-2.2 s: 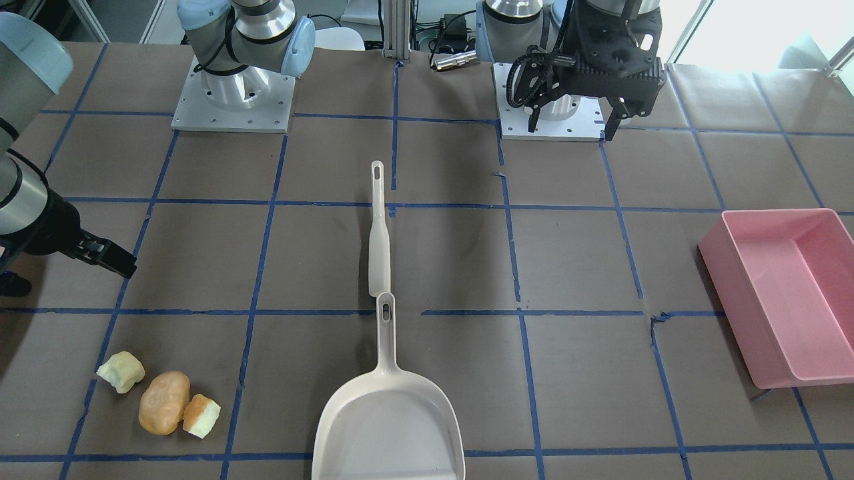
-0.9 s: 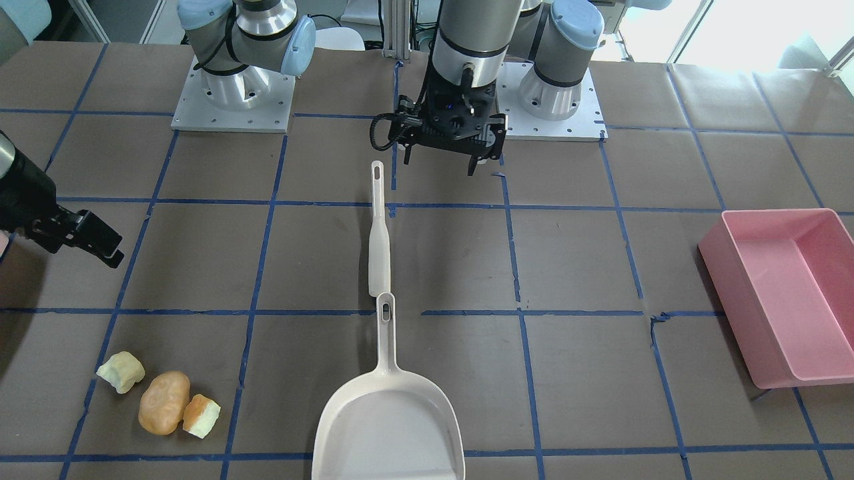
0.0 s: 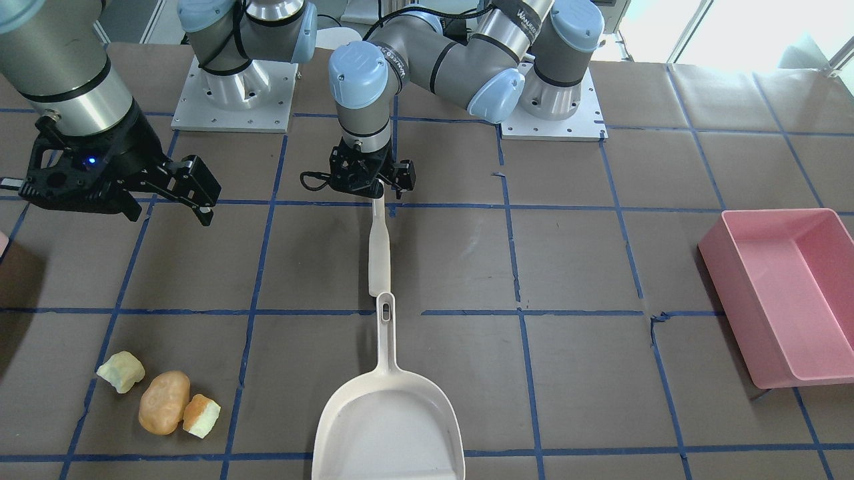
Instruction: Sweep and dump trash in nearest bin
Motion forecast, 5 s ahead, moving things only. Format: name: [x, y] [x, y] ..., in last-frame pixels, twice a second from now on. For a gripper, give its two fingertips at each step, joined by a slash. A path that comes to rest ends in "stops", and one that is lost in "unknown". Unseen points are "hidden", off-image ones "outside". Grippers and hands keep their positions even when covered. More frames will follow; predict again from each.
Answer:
white hand brush with black bristles: [379, 232] [379, 232] [374, 231] [367, 230] [386, 204] [425, 186] [455, 187] [483, 191] [495, 205] [499, 223] [503, 236]
white dustpan: [388, 411] [388, 411] [388, 411] [388, 411] [388, 411] [388, 411] [394, 409] [400, 407] [354, 392] [287, 372] [210, 347]
robot's left gripper: [397, 198]/[354, 190] [393, 199]/[358, 192] [383, 197]/[373, 195] [383, 188]/[374, 186] [400, 164]/[390, 163] [436, 136]/[425, 135] [463, 128]/[452, 128] [486, 125]/[473, 125] [487, 149]/[473, 148] [492, 156]/[478, 154] [506, 155]/[492, 153]
robot's right gripper: [208, 221]/[142, 217] [215, 223]/[151, 219] [255, 250]/[191, 251] [353, 303]/[292, 310] [399, 327]/[343, 336] [417, 328]/[363, 338] [415, 327]/[366, 335] [402, 329]/[378, 333] [392, 328]/[373, 331] [322, 300]/[301, 304] [173, 248]/[149, 256]

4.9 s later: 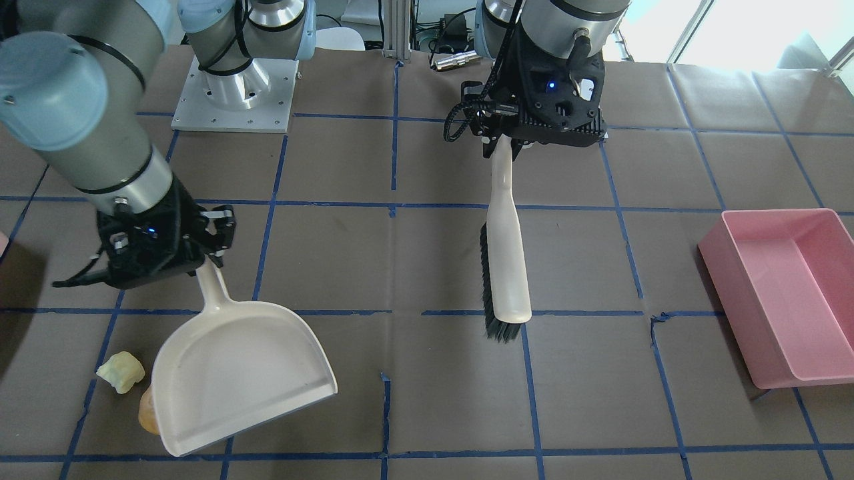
white hand brush with black bristles: [503, 236] [503, 235] [503, 233] [502, 233] [493, 238] [450, 260] [393, 289] [318, 328] [284, 349] [249, 370] [221, 384]
white dustpan: [237, 357] [136, 319] [44, 285] [32, 282] [24, 283] [30, 299] [36, 313] [44, 321] [52, 325] [59, 329] [65, 332]
robot's left gripper: [506, 155]/[491, 153] [506, 153]/[491, 151] [504, 152]/[490, 150] [503, 152]/[488, 150] [502, 152]/[488, 150] [492, 162]/[477, 161] [400, 208]/[385, 207] [310, 251]/[297, 252] [264, 289]/[252, 291] [237, 312]/[225, 315] [226, 314]/[213, 316]
robot's right gripper: [218, 262]/[195, 269] [50, 218]/[24, 229] outside outside outside outside outside outside outside outside outside

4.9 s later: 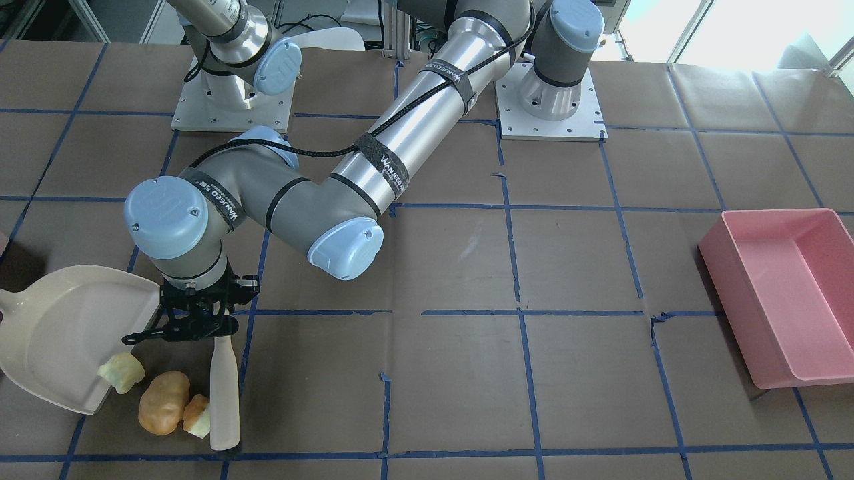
white hand brush with black bristles: [224, 385] [213, 380] [201, 374] [177, 356] [144, 328] [116, 303] [126, 296] [136, 288] [142, 285] [151, 285] [173, 283]
brown potato-shaped roll: [164, 403] [158, 400] [151, 398] [131, 379] [101, 347] [76, 318] [83, 316] [89, 313] [94, 314] [106, 316] [127, 315]
pale yellow food chunk: [121, 371] [123, 371] [124, 371] [108, 358] [79, 335] [55, 316] [56, 318] [57, 319] stops
bread piece with orange crust: [199, 416] [189, 415] [179, 414] [159, 397] [130, 369] [107, 344] [117, 336] [127, 328] [132, 326] [142, 332] [166, 342]
robot's left gripper: [228, 313]/[215, 315] [225, 321]/[212, 322] [226, 323]/[214, 322] [205, 299]/[194, 295] [185, 282]/[176, 277] [171, 267]/[162, 261] [179, 253]/[170, 248] [190, 248]/[181, 242] [189, 243]/[180, 238] [196, 245]/[186, 240] [221, 236]/[211, 231]

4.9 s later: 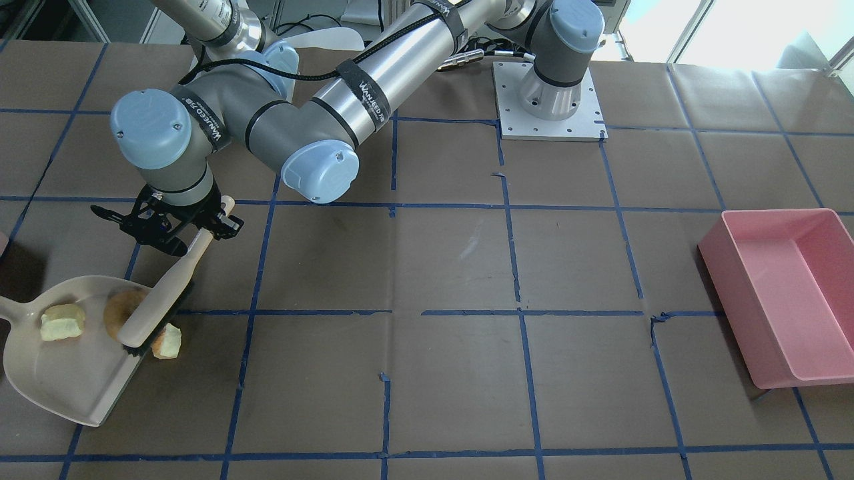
white hand brush with black bristles: [169, 281] [183, 286] [193, 304] [183, 312] [157, 311] [130, 306] [105, 301] [126, 289] [147, 276] [174, 265] [280, 255]
white dustpan: [72, 345] [72, 345] [75, 344] [78, 344] [80, 344] [80, 343] [80, 343] [83, 345] [87, 346] stops
brown potato-shaped roll: [127, 315] [128, 316] [129, 315] [129, 315] [125, 315] [111, 309] [98, 304] [101, 310] [104, 315] stops
pale yellow food chunk: [63, 321] [63, 321] [65, 321] [69, 322] [71, 323] [66, 322] [61, 322] [62, 329] [63, 337] [64, 344] [66, 345]
bread piece with orange crust: [166, 341] [167, 343] [166, 342] [159, 341] [145, 341] [124, 344] [104, 348] [107, 356] [110, 363] [112, 369] [114, 371]
robot's left gripper: [216, 238]/[206, 233] [225, 237]/[214, 233] [219, 255]/[207, 255] [184, 252]/[173, 254] [175, 257]/[164, 256] [170, 264]/[160, 259] [166, 269]/[159, 262] [161, 266]/[155, 258] [164, 252]/[159, 244] [238, 228]/[229, 222] [354, 209]/[345, 205]
robot's right gripper: outside outside outside outside [0, 295]/outside outside outside [1, 295]/outside [2, 297]/outside stops

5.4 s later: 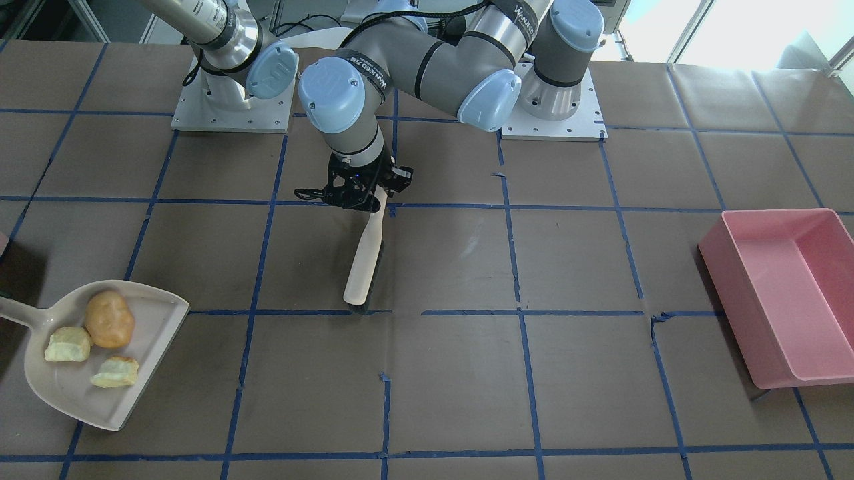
white hand brush with black bristles: [366, 248] [378, 243] [390, 239] stops
white dustpan: [92, 349] [93, 352] [95, 355] [97, 354] [96, 350] [93, 344] [89, 337] [82, 329] [64, 311] [29, 282] [10, 239]
brown potato-shaped roll: [109, 320] [111, 323] [113, 325] [120, 324] [124, 321] [122, 315] [121, 309] [115, 300] [95, 283] [57, 257] [29, 221]
pale yellow food chunk: [68, 345] [69, 347] [70, 349] [71, 348] [71, 344] [68, 338] [65, 332] [58, 323] [42, 305] [13, 272] hidden
bread piece with orange crust: [116, 372] [118, 376] [119, 379] [120, 378] [119, 374] [117, 368] [114, 361] [107, 354] [84, 338] [40, 311] hidden
robot's left gripper: [388, 195]/[378, 193] [397, 185]/[387, 185] [400, 182]/[391, 182] [400, 187]/[390, 187] [396, 198]/[386, 198] [396, 199]/[386, 199] [400, 199]/[383, 200] [406, 200]/[373, 200] [404, 203]/[366, 202] [421, 198]/[370, 195] [466, 203]/[405, 196]
robot's right gripper: [8, 299]/outside [9, 300]/outside [9, 302]/outside [9, 300]/outside [8, 293]/outside [7, 288]/outside outside outside outside outside outside

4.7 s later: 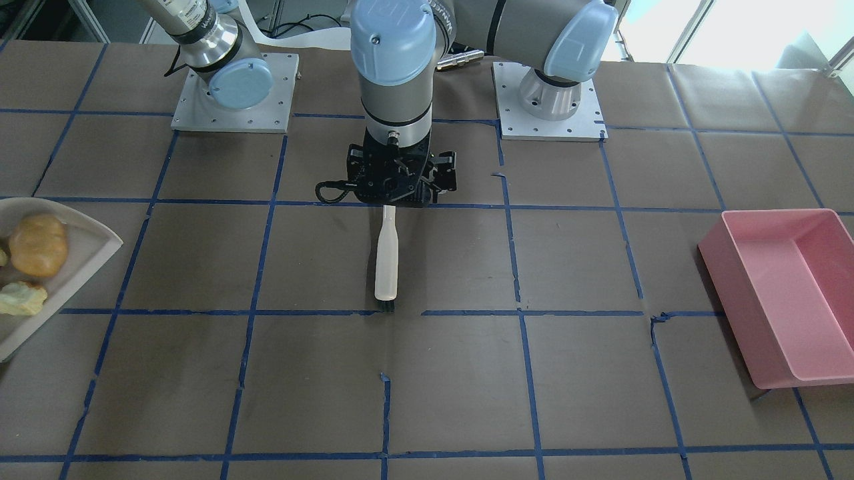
white dustpan: [13, 268] [7, 214] [1, 159] hidden hidden hidden hidden hidden hidden hidden hidden
brown potato-shaped roll: [39, 245] [21, 201] [4, 157] hidden hidden hidden hidden hidden hidden hidden hidden
robot's left gripper: [433, 199]/[376, 195] [517, 216]/[454, 208] [578, 195]/[513, 187] [594, 182]/[528, 174] stops

